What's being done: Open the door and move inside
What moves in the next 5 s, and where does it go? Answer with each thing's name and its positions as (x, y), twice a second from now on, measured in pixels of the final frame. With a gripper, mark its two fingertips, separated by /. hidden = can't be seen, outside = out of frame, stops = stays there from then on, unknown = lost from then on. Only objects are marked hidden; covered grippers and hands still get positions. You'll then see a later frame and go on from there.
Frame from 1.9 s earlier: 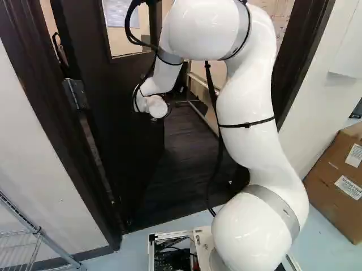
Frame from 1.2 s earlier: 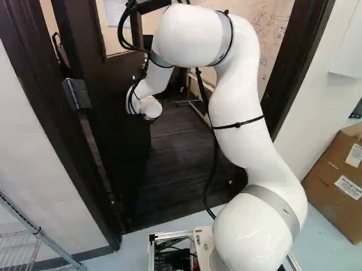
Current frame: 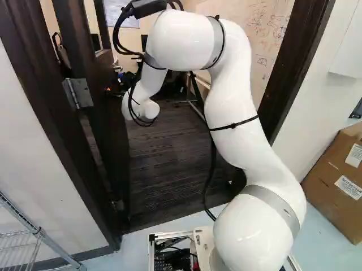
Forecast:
dark door with window: (98, 88) (93, 89) (92, 90) stops
robot's right gripper: (108, 89)/(129, 84) (101, 94)/(121, 86) (101, 95)/(121, 86) (108, 94)/(128, 86) (121, 93)/(141, 86) (133, 93)/(152, 88) (135, 93)/(155, 89) (141, 94)/(162, 90) (152, 97)/(173, 93) (166, 104)/(188, 101) (178, 113)/(201, 111)

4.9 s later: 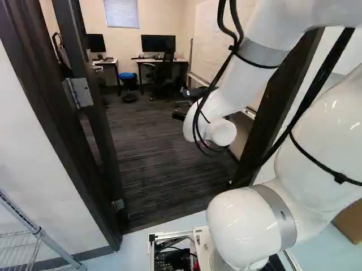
dark door with window: (89, 90) (89, 90) (89, 90) (88, 91) (87, 93) (85, 94) (87, 98) (92, 102) (90, 107) (80, 112) (69, 121)
robot's right gripper: (176, 111)/(199, 109) (184, 118)/(208, 117) (187, 122)/(211, 121) stops

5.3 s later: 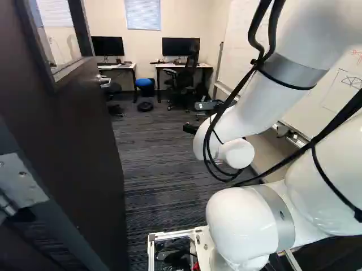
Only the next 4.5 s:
dark door with window: (62, 127) (58, 137) (54, 144) (50, 149) (45, 160) (40, 187) (35, 225) (19, 254) hidden hidden

